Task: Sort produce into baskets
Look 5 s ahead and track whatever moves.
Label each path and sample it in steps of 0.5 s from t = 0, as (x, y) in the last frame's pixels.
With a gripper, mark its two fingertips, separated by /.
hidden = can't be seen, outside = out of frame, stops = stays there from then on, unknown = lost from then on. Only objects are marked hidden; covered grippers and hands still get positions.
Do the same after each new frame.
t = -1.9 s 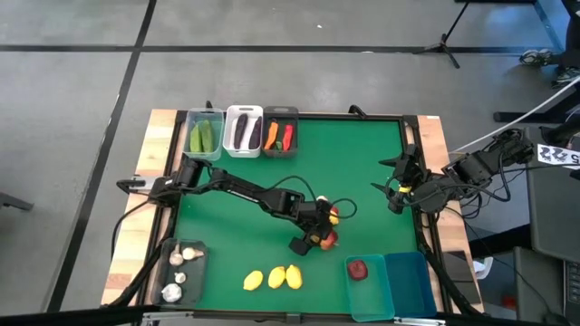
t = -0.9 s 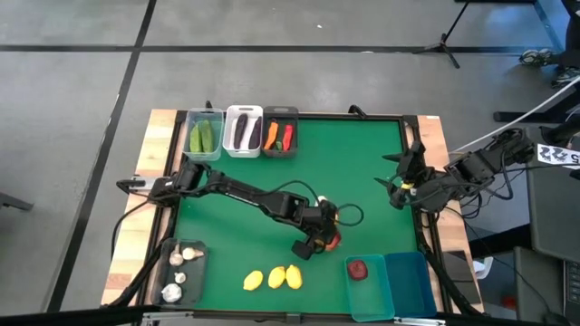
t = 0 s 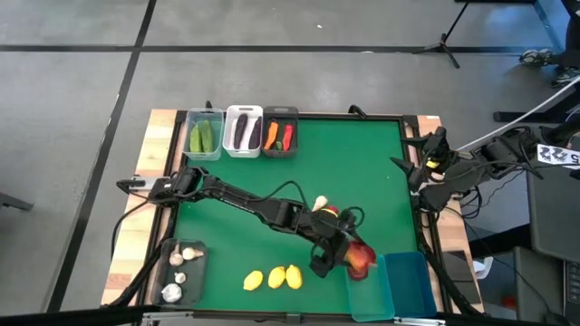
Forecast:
large red pomegranate: (360, 256) (369, 280) (376, 278) (380, 282) (380, 289) (379, 289) (379, 290) (378, 287) (365, 303) stops
robot's left gripper: (363, 245)/(352, 265) (376, 268)/(364, 291) (377, 264)/(369, 287) (381, 268)/(374, 291) (381, 279)/(373, 300) (379, 278)/(372, 299) (381, 278)/(374, 299) (380, 278)/(372, 300) (382, 274)/(372, 298) (314, 236)/(305, 259) (262, 258)/(260, 284)

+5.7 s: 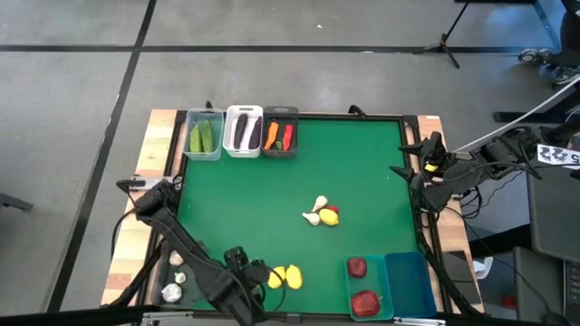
yellow lemon: hidden (253, 280) (253, 280) (253, 278) (252, 275) (252, 274) (252, 274) (258, 269) (277, 240) (296, 212) (318, 209)
robot's left gripper: (249, 266)/(257, 290) (248, 266)/(257, 286) (244, 272)/(254, 290) (244, 267)/(251, 287) (243, 260)/(250, 281) (246, 261)/(251, 278) (247, 265)/(250, 278) (251, 267)/(253, 278) (280, 225)/(283, 239) (301, 203)/(303, 221) (323, 202)/(324, 219)
robot's right gripper: (389, 168)/(398, 150) (389, 168)/(398, 150) (389, 168)/(398, 150) (389, 168)/(398, 150) (389, 168)/(398, 150) (389, 168)/(398, 150) (389, 168)/(397, 151) (389, 168)/(397, 150) (374, 170)/(383, 150) (375, 208)/(370, 181) (353, 223)/(350, 195)

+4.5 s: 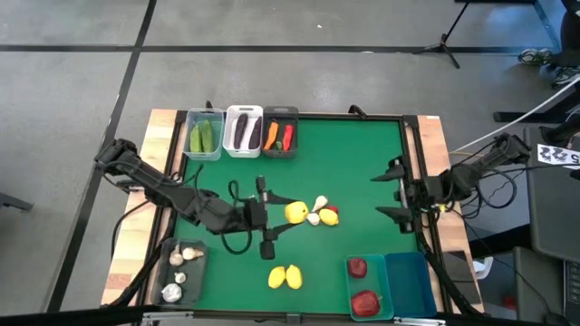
yellow lemon: (296, 212) (318, 209) (323, 209) (324, 209) (324, 206) (324, 206) (324, 206) (329, 207) (356, 223) (389, 254) (397, 263)
robot's left gripper: (301, 203)/(303, 221) (323, 202)/(324, 219) (329, 201)/(329, 218) (329, 202)/(329, 219) (330, 198)/(330, 215) (330, 198)/(330, 215) (330, 199)/(330, 215) (325, 203)/(323, 226) (313, 207)/(311, 228) stops
robot's right gripper: (375, 208)/(370, 181) (353, 223)/(350, 195) (335, 220)/(334, 192) (329, 220)/(326, 193) (328, 223)/(325, 195) (325, 216)/(323, 193) (324, 211)/(323, 197) (325, 208)/(324, 193) (355, 227)/(354, 217) (390, 262)/(392, 253) (404, 271)/(409, 261)

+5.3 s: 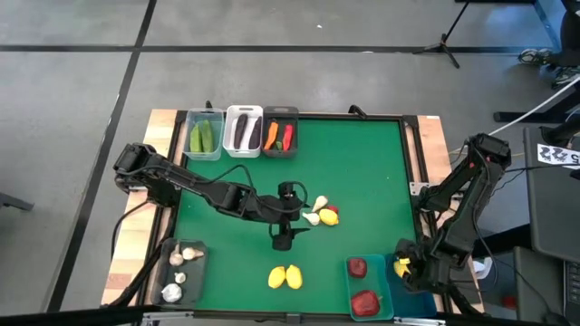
yellow lemon: (276, 277) (276, 277) (276, 277) (276, 277) (276, 277) (276, 274) (276, 273) hidden hidden (307, 247) (323, 228)
robot's left gripper: (310, 208)/(309, 229) (272, 250)/(266, 270) (271, 256)/(280, 270) (266, 268)/(277, 280) (267, 266)/(278, 280) (267, 268)/(278, 282) (265, 272)/(274, 284) (267, 272)/(273, 282) (276, 271)/(281, 282) (306, 227)/(310, 241) (328, 221)/(329, 238)
robot's right gripper: (405, 281)/(412, 265) (405, 288)/(412, 271) (404, 288)/(411, 272) (402, 287)/(407, 270) (398, 285)/(404, 268) (396, 284)/(401, 267) (395, 283)/(400, 266) (397, 284)/(402, 267) (401, 289)/(401, 270) (375, 252)/(375, 225) (342, 256)/(342, 226)

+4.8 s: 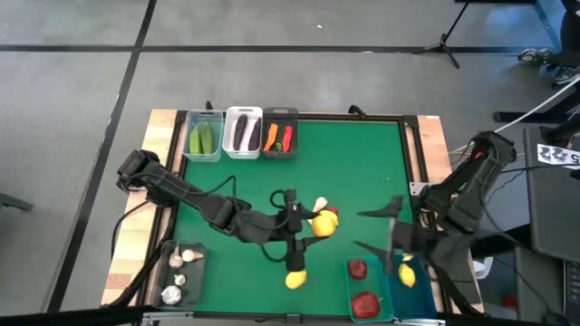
yellow lemon: (323, 225) (323, 230) (324, 227) (325, 225) (327, 224) (328, 225) (330, 225) (367, 249) (400, 273) (399, 287) (399, 293)
robot's left gripper: (326, 219)/(328, 235) (328, 221)/(329, 238) (329, 220)/(331, 238) (330, 215)/(332, 233) (331, 217)/(332, 234) (331, 217)/(332, 235) (326, 219)/(325, 244) (303, 211)/(304, 233) (300, 211)/(302, 234) (300, 212)/(302, 235) (301, 222)/(300, 244)
robot's right gripper: (354, 241)/(358, 215) (337, 259)/(333, 229) (330, 251)/(326, 221) (325, 247)/(323, 217) (323, 243)/(321, 216) (322, 234)/(321, 221) (323, 235)/(322, 220) (359, 249)/(359, 237) (394, 273)/(397, 263) (400, 284)/(405, 273) (399, 290)/(406, 272)

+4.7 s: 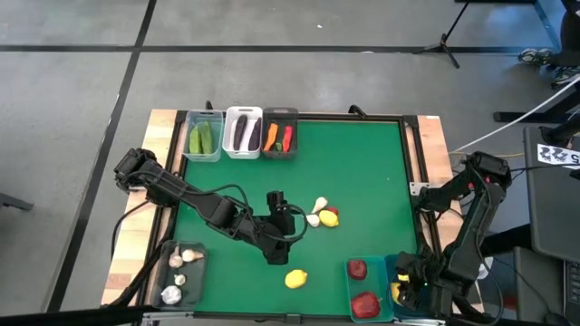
yellow lemon: (295, 279) (295, 279) (295, 279) (298, 276) (297, 272) (298, 269) (329, 257) (332, 258) stops
robot's left gripper: (300, 214)/(302, 236) (298, 245)/(295, 266) (295, 263)/(298, 283) (291, 266)/(294, 285) (295, 263)/(297, 279) (295, 261)/(297, 274) (329, 248)/(329, 265) (333, 250)/(333, 268) stops
robot's right gripper: (399, 288)/(406, 273) (399, 290)/(406, 272) (397, 289)/(404, 270) (395, 290)/(401, 272) (391, 290)/(398, 272) (376, 290)/(378, 267) (354, 258)/(363, 233) (345, 302)/(343, 271) (338, 299)/(338, 269) (334, 280)/(336, 251) (323, 269)/(325, 242)

